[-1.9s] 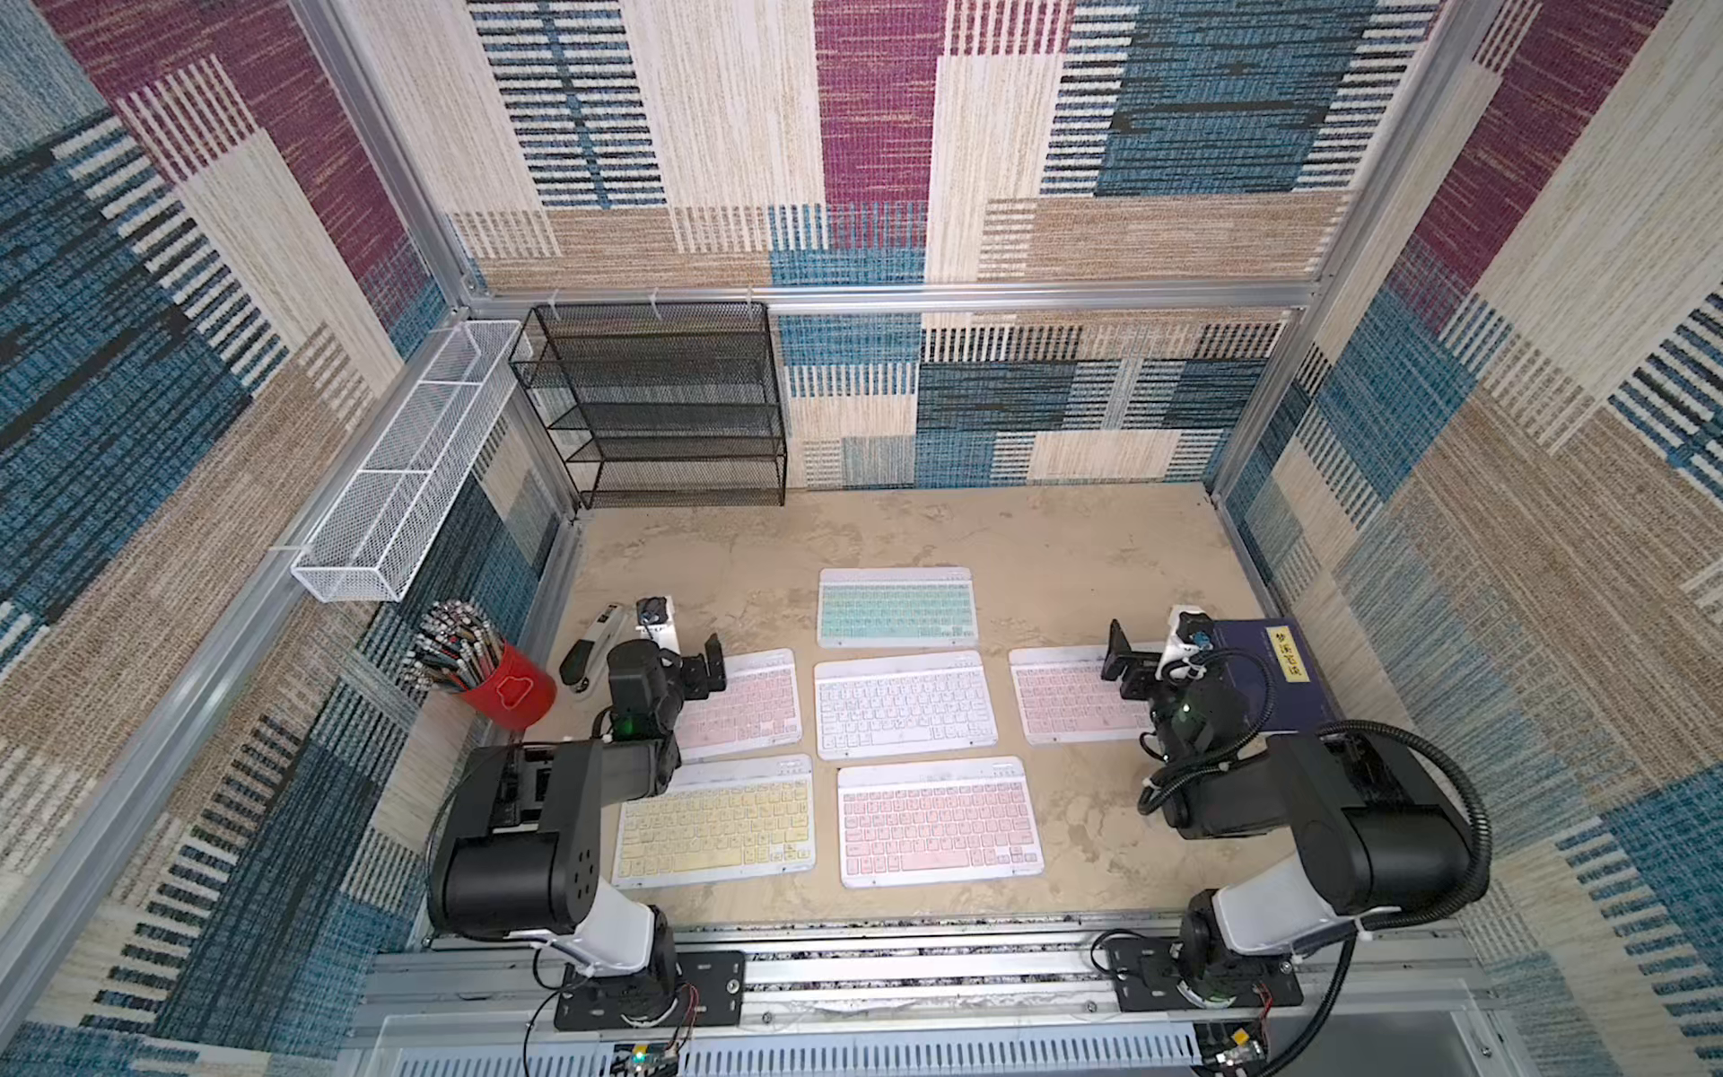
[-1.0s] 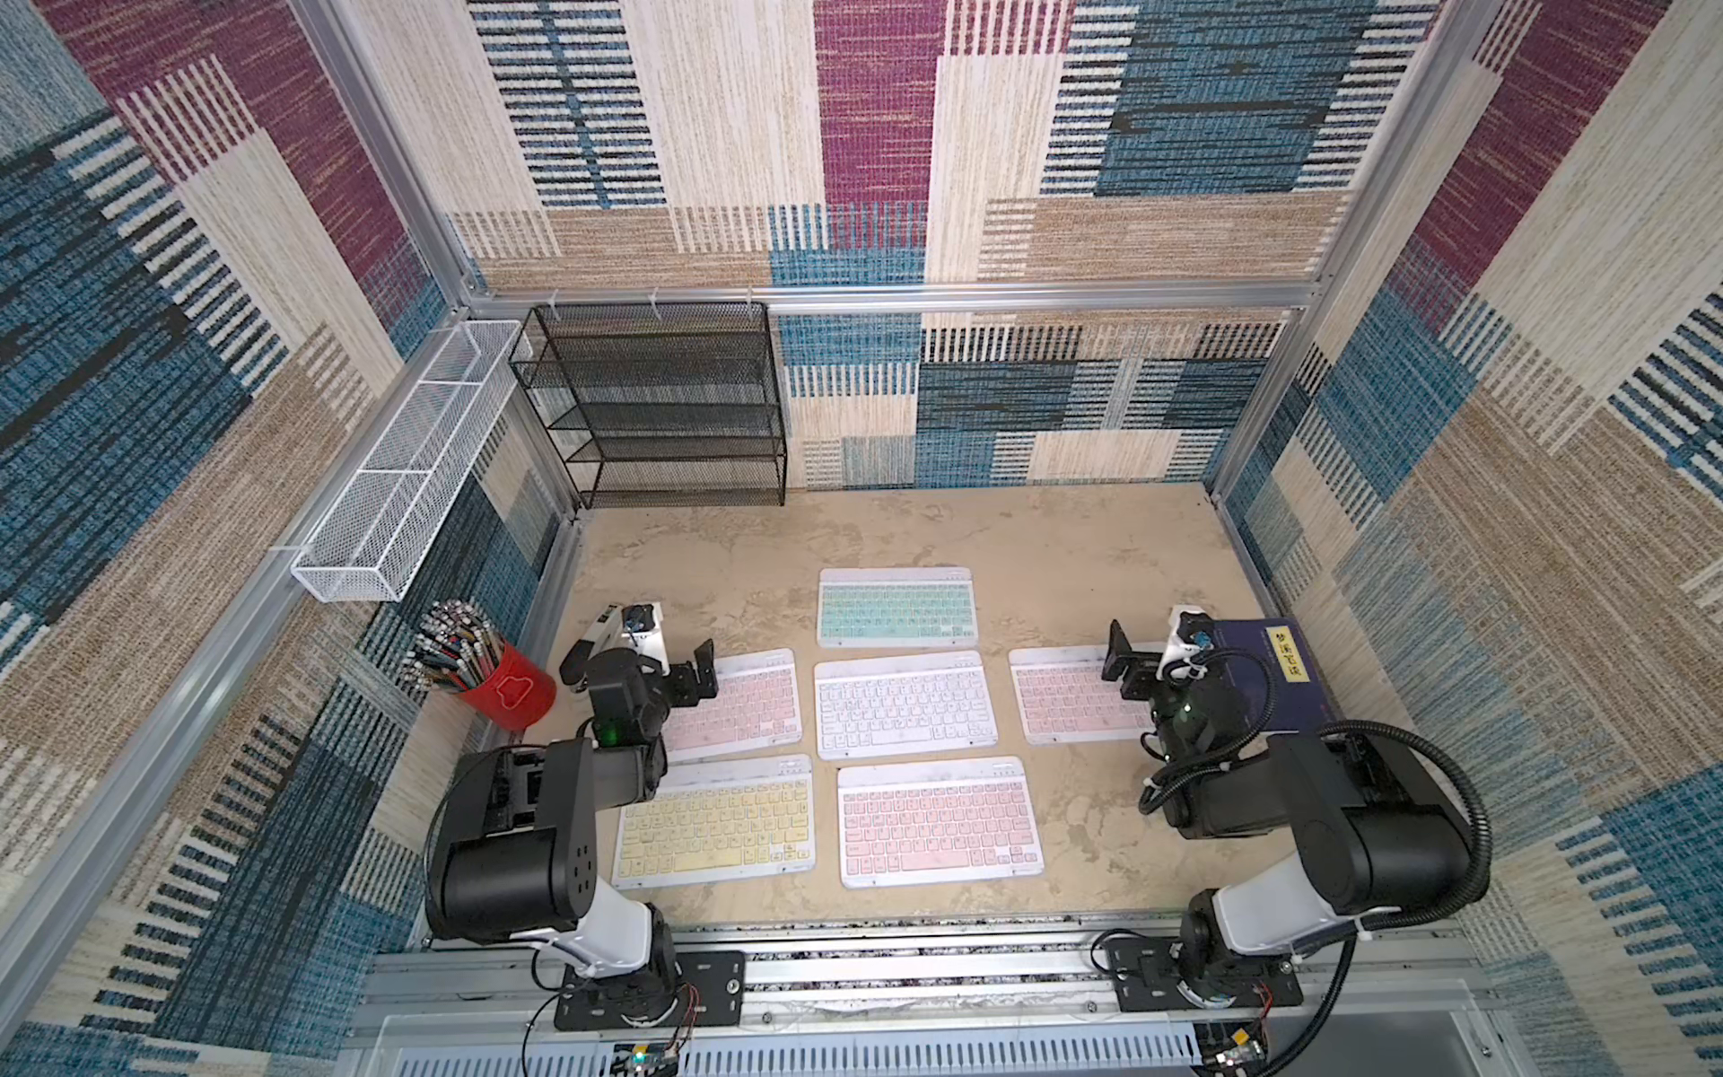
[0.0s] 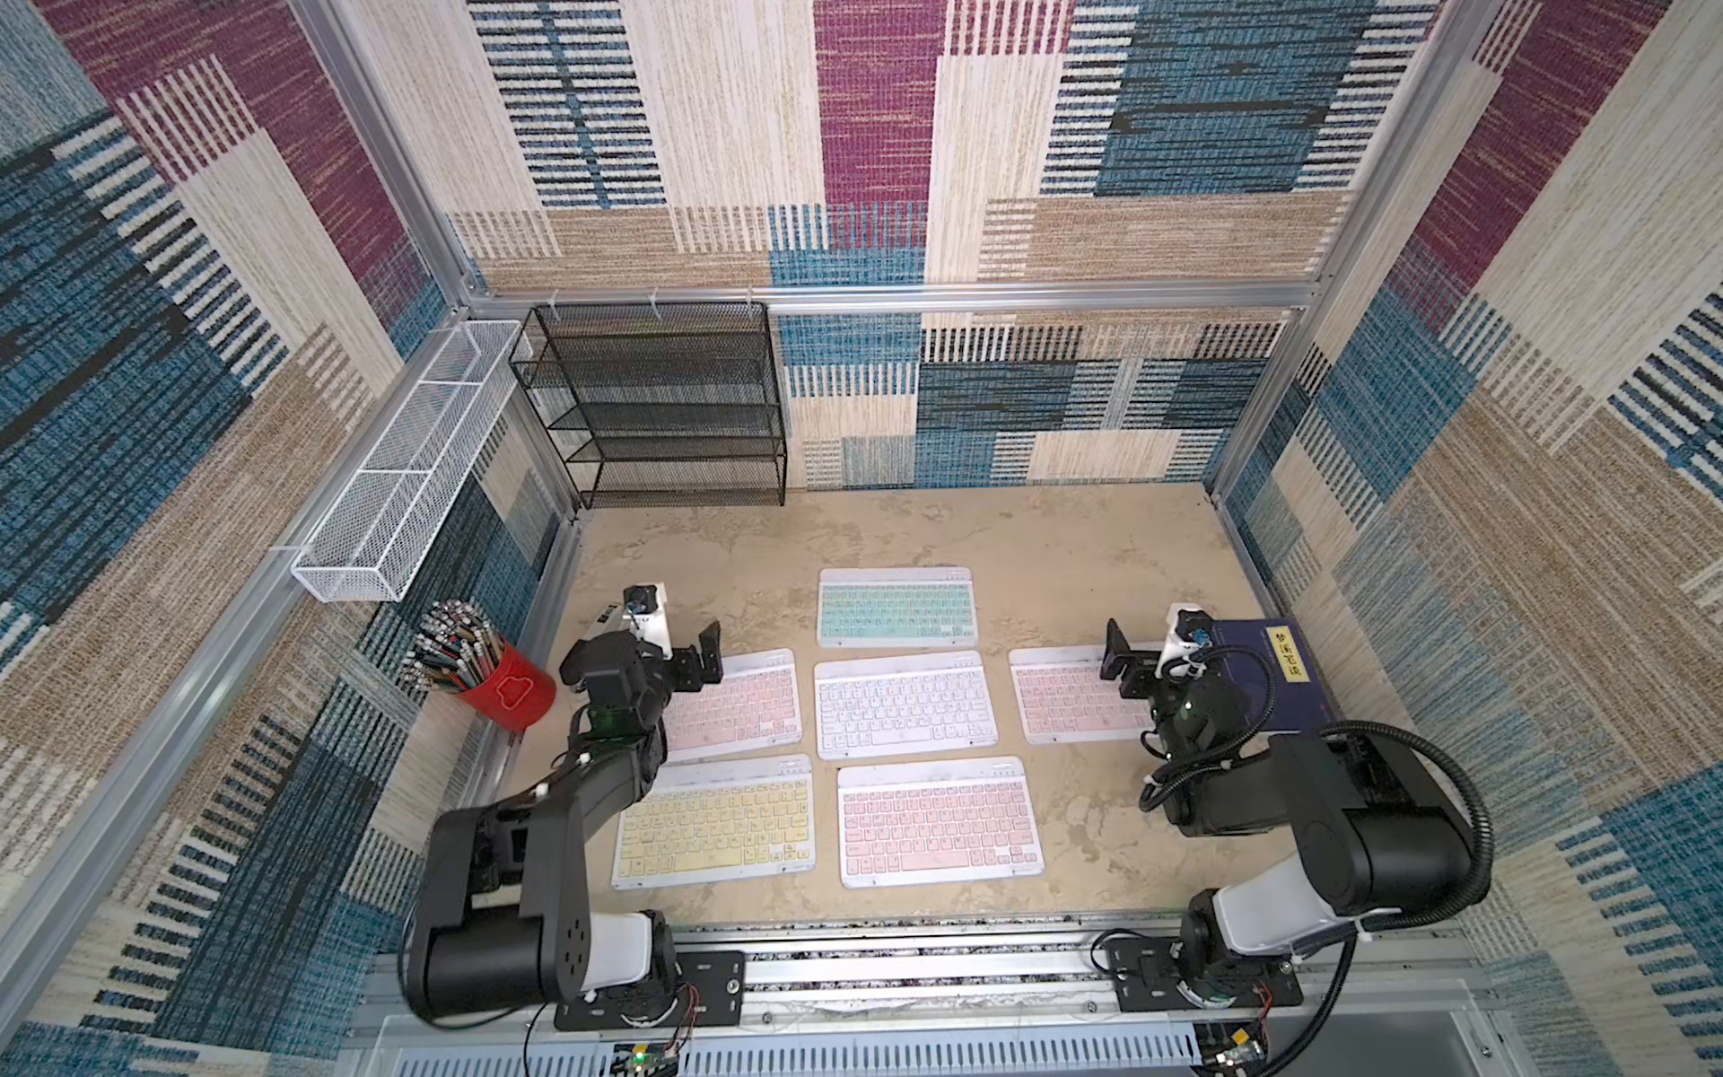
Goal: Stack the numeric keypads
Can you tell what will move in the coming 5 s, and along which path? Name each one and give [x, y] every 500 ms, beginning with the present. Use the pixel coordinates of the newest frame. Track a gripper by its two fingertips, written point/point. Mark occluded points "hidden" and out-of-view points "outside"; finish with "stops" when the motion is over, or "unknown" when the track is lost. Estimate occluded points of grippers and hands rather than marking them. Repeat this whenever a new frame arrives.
robot's left gripper: [649, 627]/[714, 627] [667, 619]/[721, 596] [764, 674]/[818, 653] [778, 740]/[842, 716] [803, 806]/[876, 799] [812, 818]/[886, 812] [826, 827]/[898, 823] [840, 832]/[910, 827] [843, 829]/[912, 823] [853, 794]/[913, 786] [858, 798]/[913, 793]
robot's right gripper: [1115, 621]/[1183, 624] [1116, 537]/[1180, 558] [1047, 617]/[1113, 636] [1002, 716]/[1065, 731] [1006, 775]/[1064, 792] [1001, 793]/[1057, 811] [999, 797]/[1053, 815] [997, 804]/[1049, 822] [990, 807]/[1038, 822] [996, 805]/[1042, 819] [1005, 796]/[1045, 812]

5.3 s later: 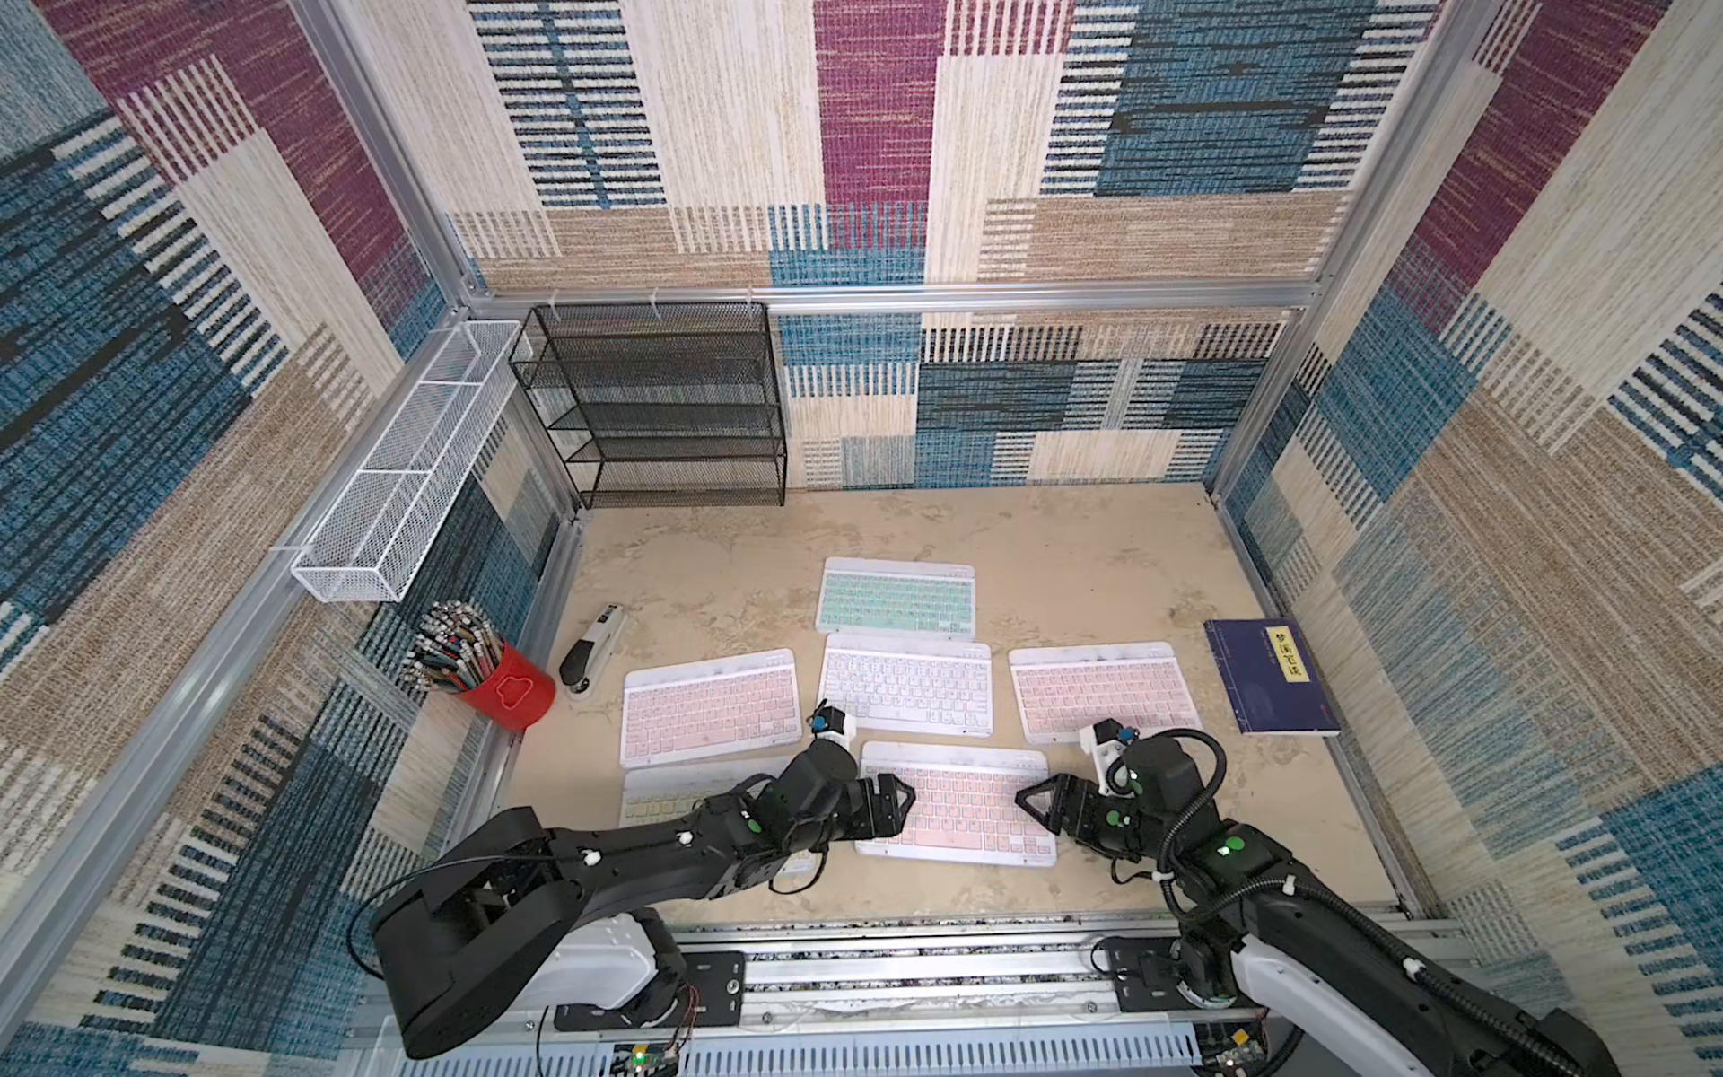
pink keyboard: [956, 802] [953, 795] [953, 797] [971, 797] [977, 800] [981, 803] [985, 804] [961, 718] [927, 610] [905, 554] [900, 559]
robot's left gripper: [857, 808]/[911, 804] [858, 799]/[909, 796] [855, 801]/[903, 799] [870, 810]/[915, 811] [879, 820]/[922, 821] [881, 817]/[925, 818] [878, 818]/[939, 819] [753, 745]/[819, 723] [758, 668]/[821, 646] [762, 627]/[821, 607] [766, 633]/[819, 612]
robot's right gripper: [1014, 799]/[1046, 815] [1021, 797]/[1043, 813] [1021, 803]/[1039, 819] [1007, 807]/[1017, 820] [1001, 802]/[1007, 811] [1011, 818]/[1024, 828] [1015, 817]/[1017, 818] [1001, 743]/[1003, 745] [961, 612]/[963, 614] [929, 543]/[930, 544] [926, 565]/[927, 567]

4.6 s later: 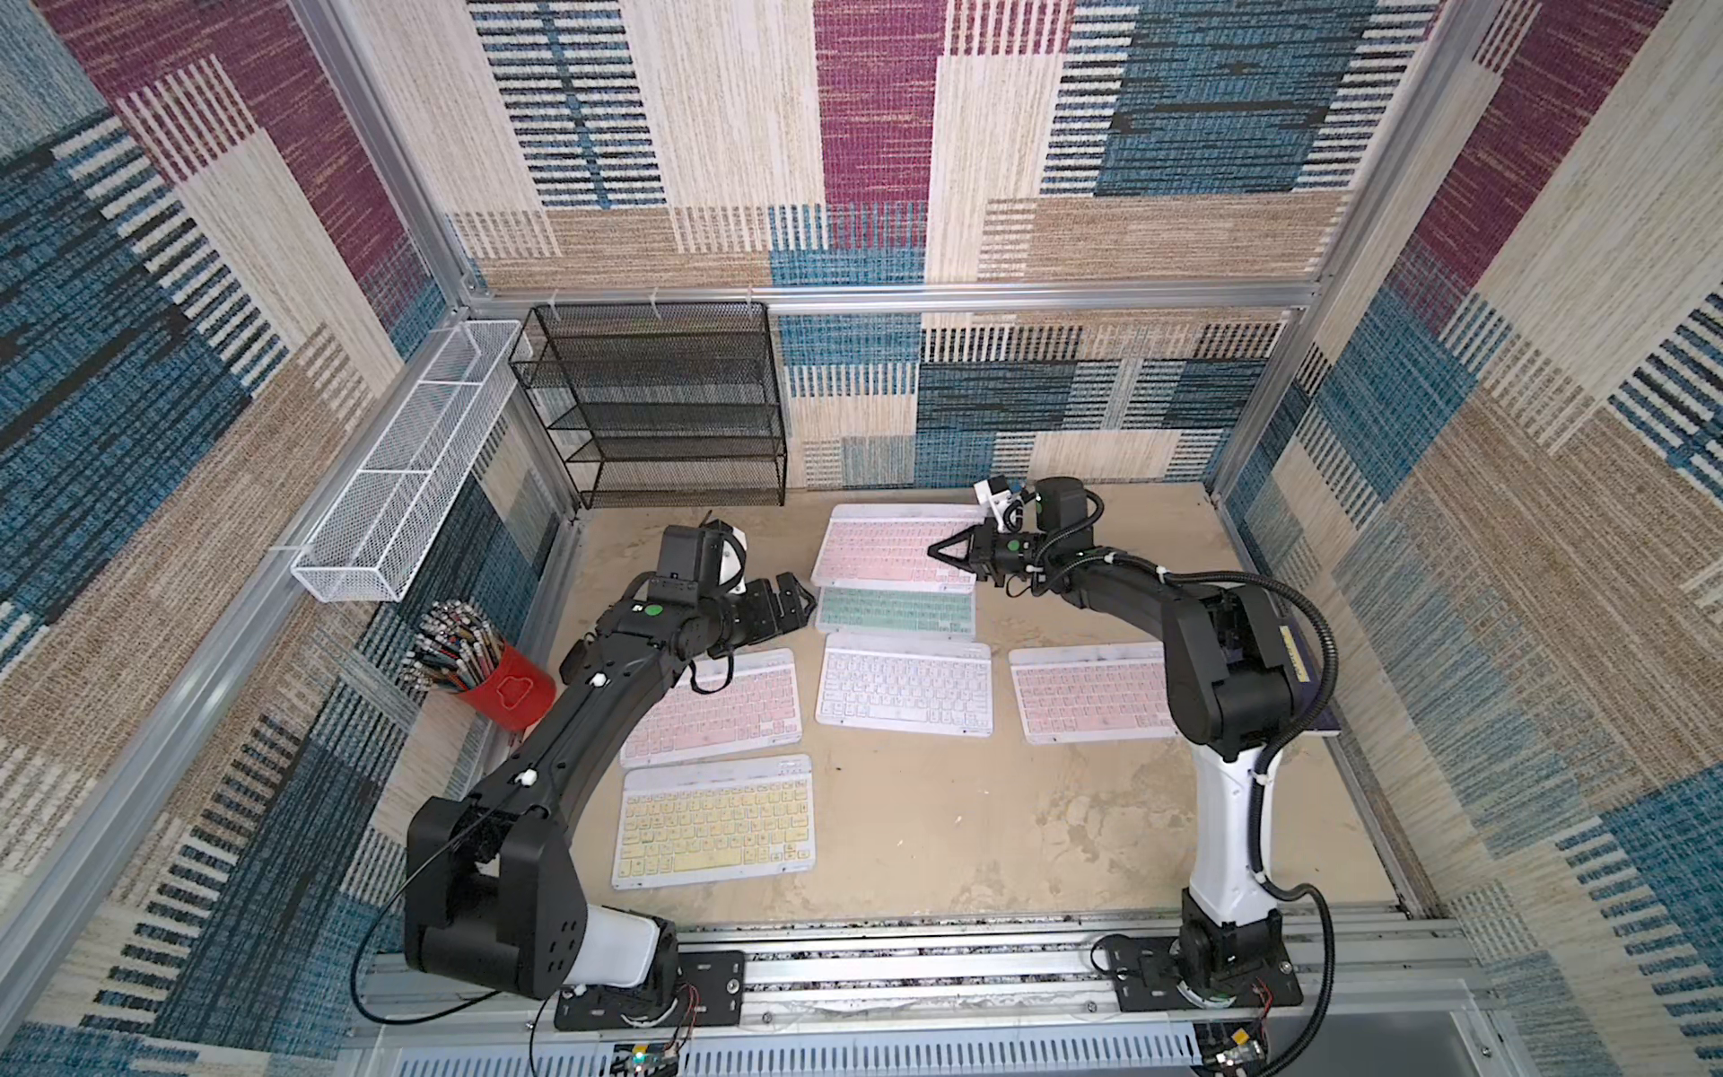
pink keyboard: [902, 547] [899, 564] [896, 582] [907, 590] [919, 580] [929, 576] [942, 576] [934, 578] [921, 581] [907, 584] [905, 584]
robot's left gripper: [757, 624]/[813, 603] [771, 638]/[822, 616] [776, 646]/[826, 624] [779, 651]/[829, 629] [782, 652]/[832, 631] [785, 654]/[834, 632] [786, 655]/[834, 633] [787, 659]/[835, 636] [793, 665]/[838, 639] [796, 651]/[840, 625] [795, 603]/[839, 578]
robot's right gripper: [930, 549]/[931, 550] [926, 572]/[927, 574] [926, 581]/[929, 585] [932, 586]/[946, 599] [942, 577]/[968, 589] [939, 585]/[975, 600] [948, 579]/[992, 592] [933, 578]/[969, 591] [936, 566]/[982, 575] [963, 588]/[1017, 594] [933, 500]/[978, 505]

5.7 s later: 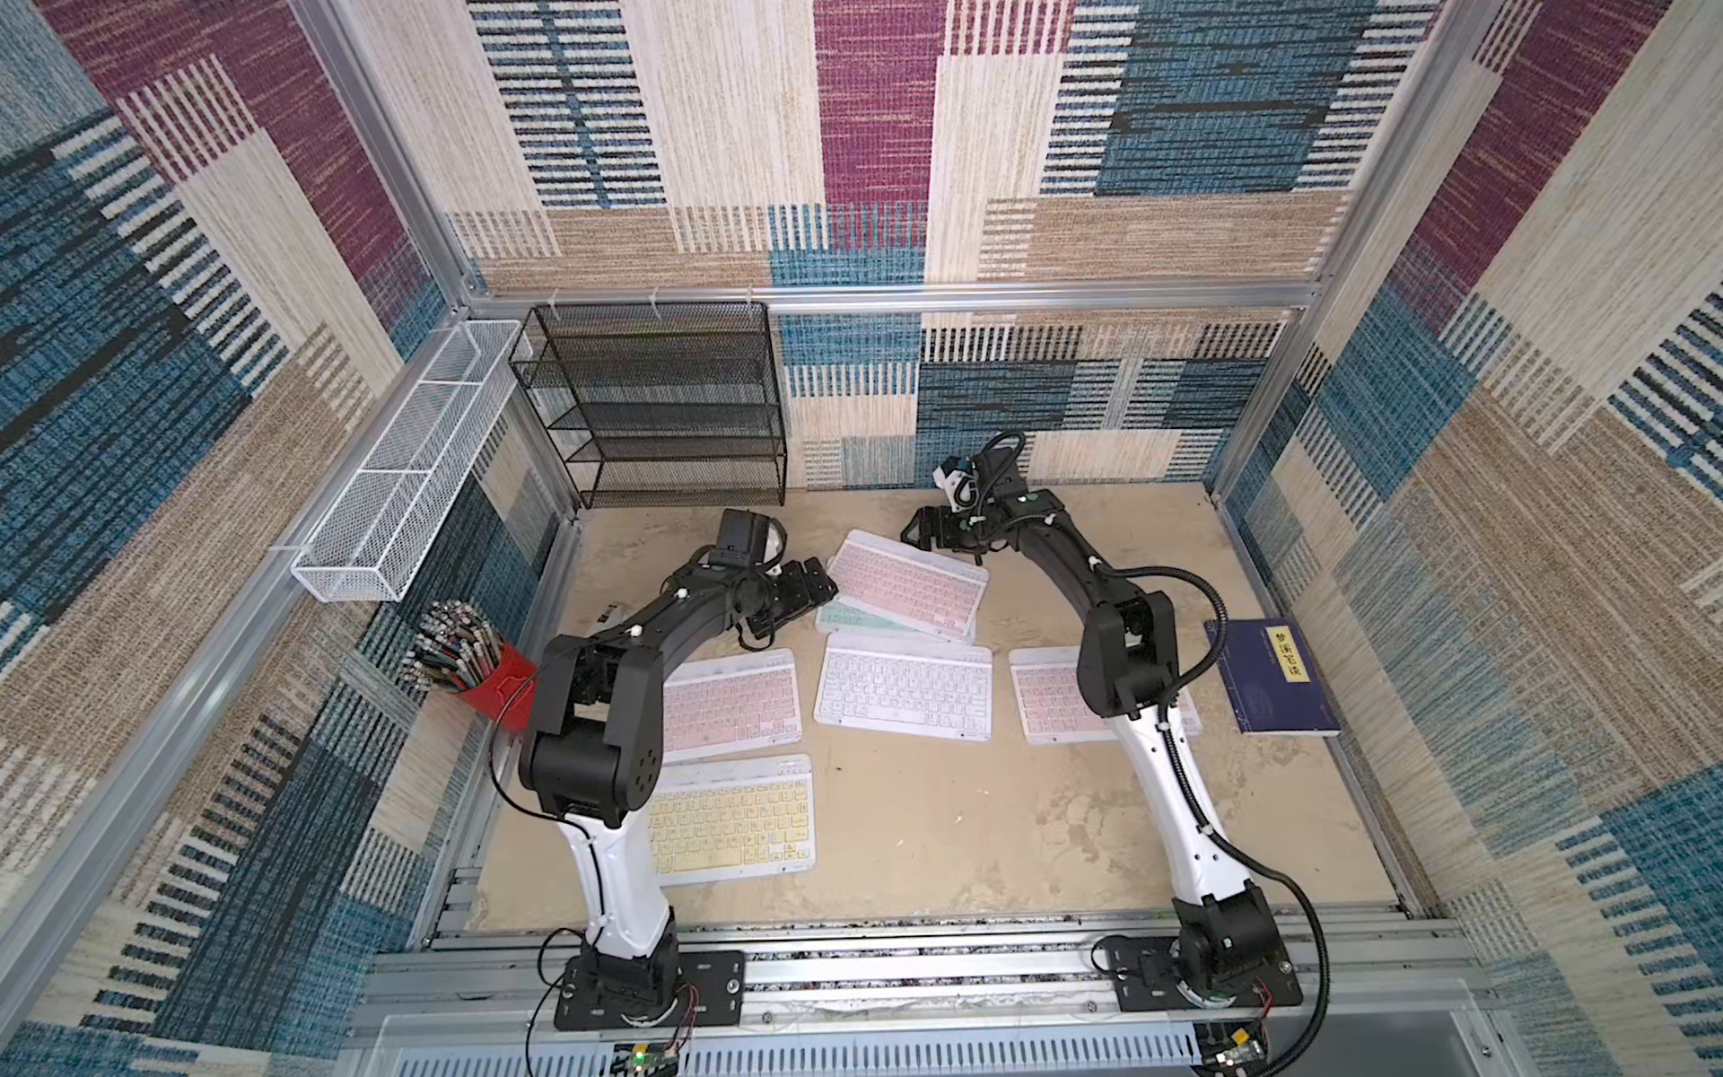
robot's left gripper: [791, 614]/[835, 589] [787, 622]/[833, 598] [787, 625]/[832, 601] [789, 574]/[835, 554] [813, 590]/[856, 569] [827, 606]/[869, 587] [818, 618]/[862, 600] [819, 602]/[864, 584] [822, 606]/[868, 589] [821, 619]/[866, 602] [819, 597]/[865, 582]
robot's right gripper: [903, 534]/[941, 537] [887, 550]/[924, 542] [869, 552]/[903, 536] [929, 513]/[982, 521] [952, 545]/[1002, 563] [943, 557]/[991, 574] [960, 555]/[1010, 571] [954, 554]/[1003, 569] [942, 557]/[988, 571] stops

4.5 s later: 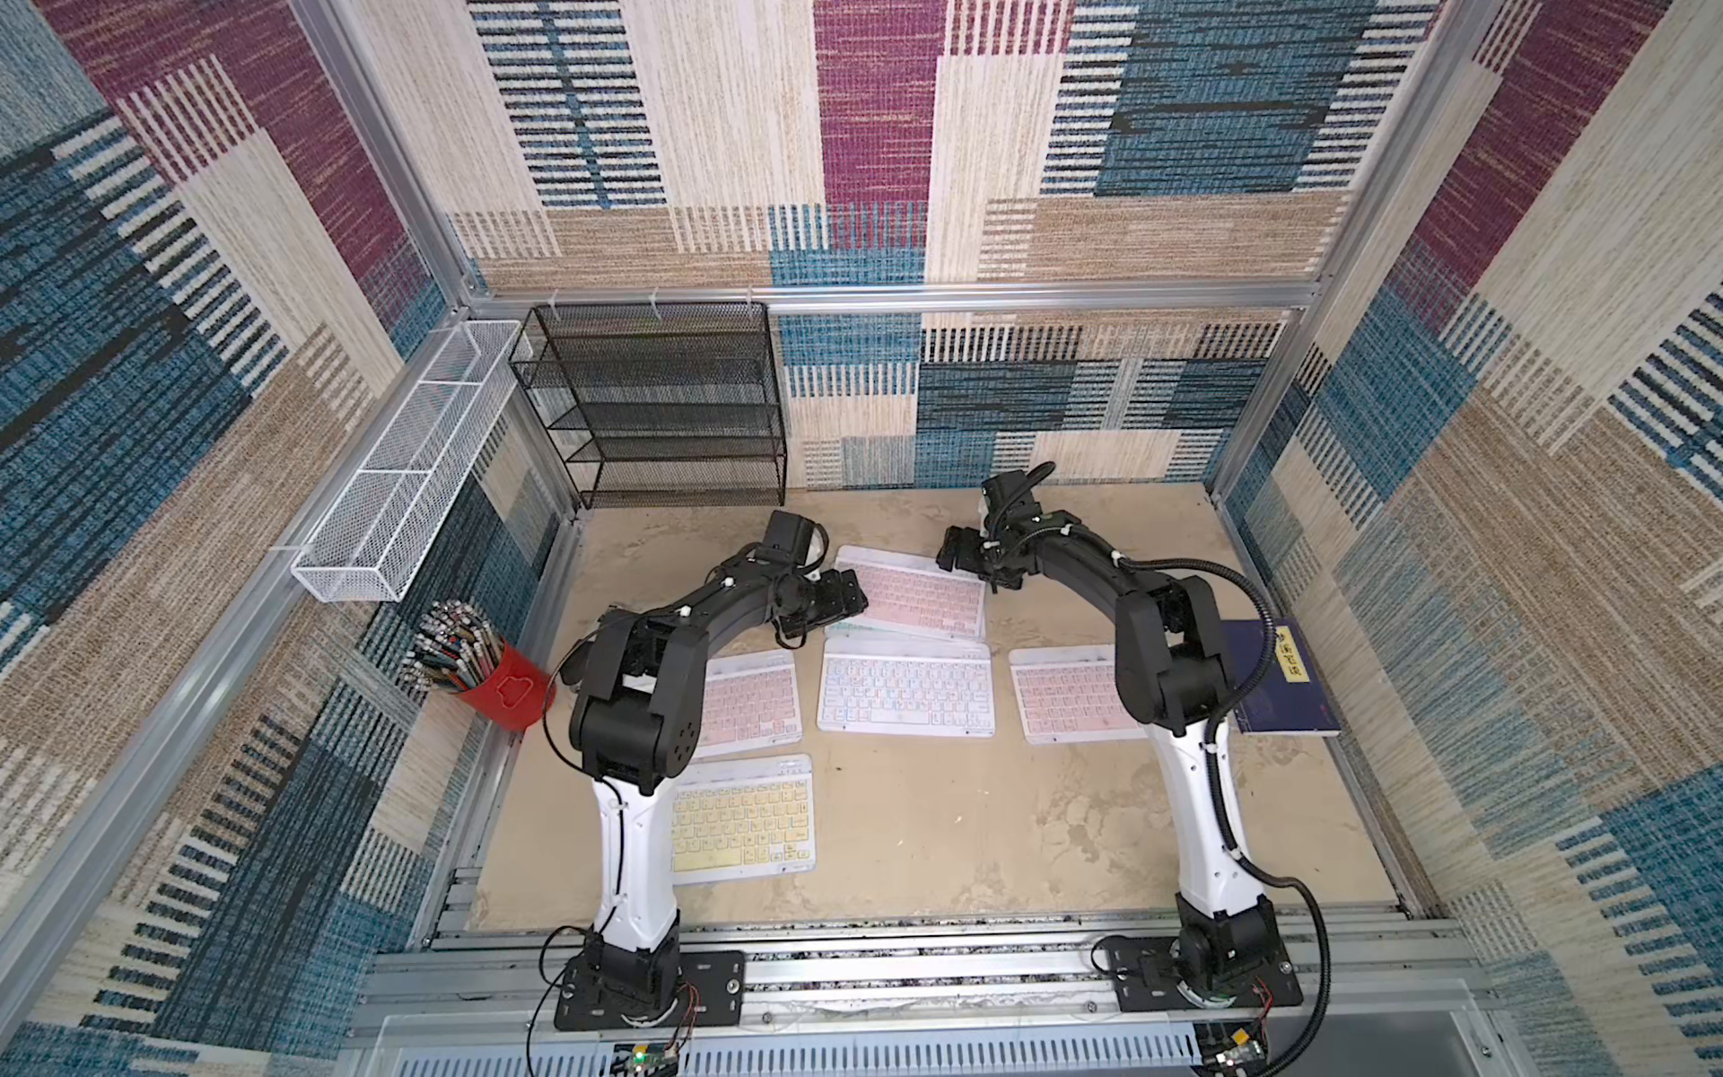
robot's left gripper: [821, 619]/[866, 602] [819, 597]/[865, 582] [830, 612]/[876, 599] [825, 620]/[875, 607] [778, 637]/[840, 623] [805, 690]/[866, 672] [809, 685]/[869, 674] [812, 688]/[871, 679] stops
robot's right gripper: [939, 557]/[986, 571] [939, 557]/[986, 570] [939, 556]/[986, 569] [937, 556]/[985, 569] [997, 534]/[1058, 546] [959, 628]/[1019, 638] [948, 670]/[1004, 681] [945, 678]/[1000, 689] [941, 668]/[992, 680] stops

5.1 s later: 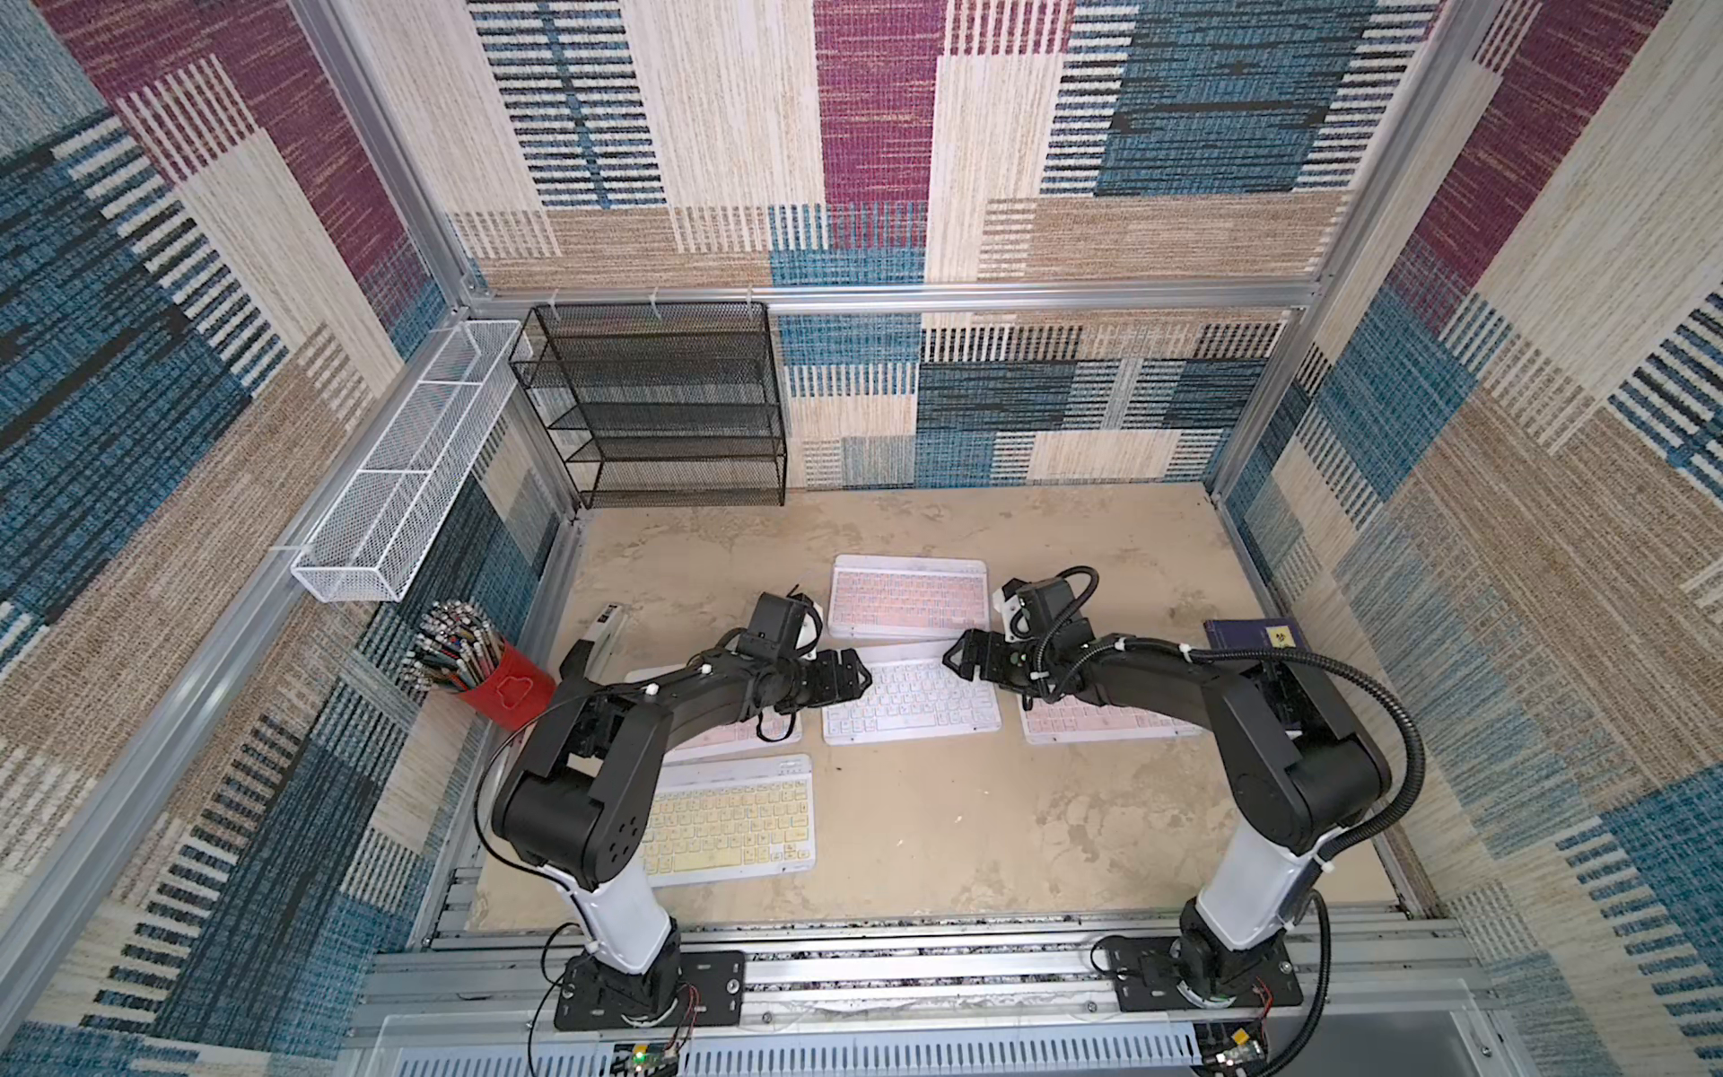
robot's right gripper: [943, 662]/[988, 675] [949, 661]/[994, 674] [950, 660]/[995, 672] [950, 659]/[994, 670] [951, 658]/[993, 669] [936, 673]/[974, 687] [949, 680]/[982, 697] [944, 686]/[966, 703] [947, 687]/[967, 706] [956, 686]/[963, 695] [959, 681]/[960, 682]

